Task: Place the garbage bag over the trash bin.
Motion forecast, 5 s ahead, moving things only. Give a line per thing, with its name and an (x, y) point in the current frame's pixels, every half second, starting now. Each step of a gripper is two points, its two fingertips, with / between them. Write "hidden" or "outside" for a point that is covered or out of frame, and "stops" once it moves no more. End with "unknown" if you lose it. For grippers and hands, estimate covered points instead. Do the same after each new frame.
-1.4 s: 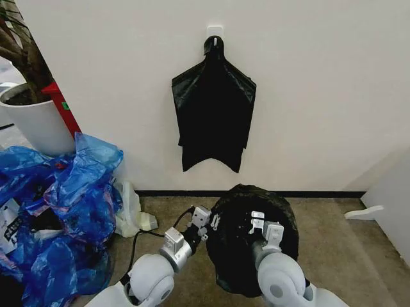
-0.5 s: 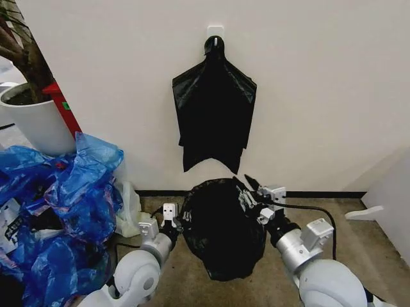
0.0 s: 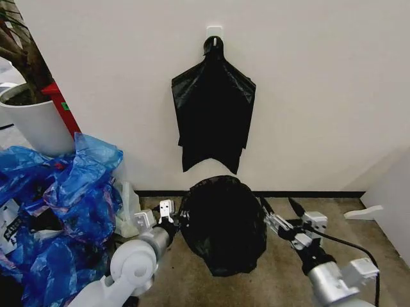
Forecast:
black garbage bag: (223, 224) (222, 217) (221, 209) (221, 205) (222, 204) (225, 205) (229, 207) stops
white trash bin: (223, 221) (223, 216) (222, 210) (223, 207) (224, 207) (227, 208) (232, 209) (236, 208) (235, 207) (231, 208) (232, 206)
robot's left gripper: (189, 207)/(189, 207) (185, 203)/(185, 203) (188, 202)/(189, 202) (187, 200)/(187, 199) (188, 199)/(189, 199) (191, 200)/(192, 200) (197, 200)/(197, 200) (200, 201)/(200, 200) (200, 199)/(200, 199) stops
robot's right gripper: (286, 197)/(263, 198) (265, 230)/(253, 228) (252, 235)/(244, 231) (256, 237)/(250, 234) (252, 231)/(249, 230) (255, 231)/(255, 231) (260, 241)/(260, 241) (258, 245)/(258, 245) (271, 254)/(261, 259) (275, 233)/(258, 232) (274, 235)/(254, 224)

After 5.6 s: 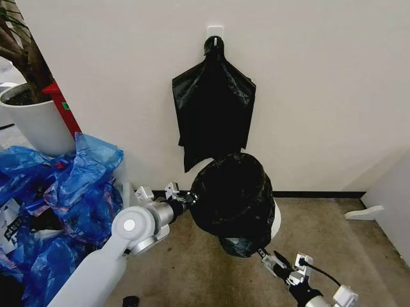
black garbage bag: (233, 203) (236, 203) (236, 207) (230, 211) (221, 206) (221, 206) (234, 210) (242, 212) (243, 212) (246, 214) (255, 220)
white trash bin: (238, 203) (241, 203) (240, 204) (229, 207) (221, 205) (222, 207) (234, 212) (242, 214) (243, 215) (246, 217) (255, 223)
robot's left gripper: (201, 195)/(202, 195) (204, 195)/(204, 195) (203, 197)/(203, 196) (195, 202)/(196, 201) (189, 199)/(190, 199) (192, 186)/(193, 186) (205, 188)/(205, 188) (211, 189)/(211, 189) (214, 189)/(214, 189) (215, 190)/(216, 190) (223, 193)/(223, 193)
robot's right gripper: (272, 249)/(256, 241) (274, 248)/(258, 247) (278, 252)/(260, 257) (275, 254)/(255, 262) (277, 219)/(255, 226) (242, 194)/(226, 195) (223, 210)/(219, 209) (223, 220)/(222, 220) (231, 211)/(230, 211) (230, 208)/(230, 208) (243, 205)/(243, 205)

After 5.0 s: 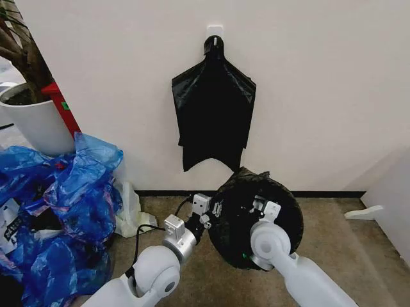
black garbage bag: (255, 220) (263, 226) (259, 226) (248, 226) (236, 229) (229, 232) (231, 236) stops
white trash bin: (255, 223) (263, 229) (259, 229) (248, 228) (236, 229) (229, 231) (230, 236) stops
robot's left gripper: (223, 193)/(223, 193) (229, 196)/(230, 196) (228, 198)/(228, 198) (216, 198)/(217, 198) (210, 203)/(210, 203) (195, 213)/(196, 213) (201, 218)/(204, 217) (193, 217)/(208, 215) (181, 201)/(203, 199) (149, 180)/(175, 186) (104, 205)/(132, 208)
robot's right gripper: (243, 205)/(243, 205) (246, 207)/(246, 207) (247, 210)/(247, 209) (241, 215)/(241, 215) (241, 204)/(241, 204) (269, 183)/(269, 183) (294, 186)/(279, 185) (296, 186)/(269, 185) (300, 186)/(272, 185) (304, 213)/(276, 215) (318, 222)/(284, 220)

